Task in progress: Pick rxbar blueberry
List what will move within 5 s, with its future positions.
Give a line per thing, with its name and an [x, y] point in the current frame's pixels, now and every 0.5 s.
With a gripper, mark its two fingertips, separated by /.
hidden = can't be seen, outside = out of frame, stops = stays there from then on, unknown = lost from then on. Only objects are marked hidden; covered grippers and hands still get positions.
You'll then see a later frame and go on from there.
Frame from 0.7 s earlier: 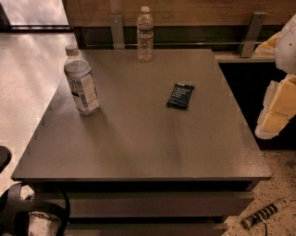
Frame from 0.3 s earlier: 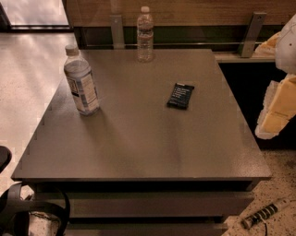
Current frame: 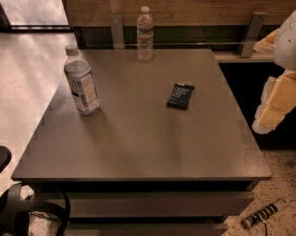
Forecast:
white robot gripper with yellow fingers: [259, 130]/[255, 47] [243, 115]/[246, 45] [226, 107]/[234, 48] [207, 102]/[220, 53] [197, 99]/[214, 57] [193, 98]/[209, 58] [187, 102]/[201, 65] [181, 108]/[193, 73] [178, 110]/[188, 77] [175, 109]/[183, 80] [173, 105]/[180, 81]

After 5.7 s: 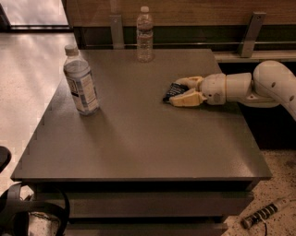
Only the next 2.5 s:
dark blue RXBAR snack bar: [177, 94] [180, 87] [184, 80] [189, 65] [191, 57] [191, 54]
white robot gripper with yellow fingers: [171, 100]/[177, 82] [175, 94]/[180, 75] [178, 88]/[183, 68] [183, 74]/[189, 52] [185, 67]/[190, 42] [185, 65]/[190, 38]

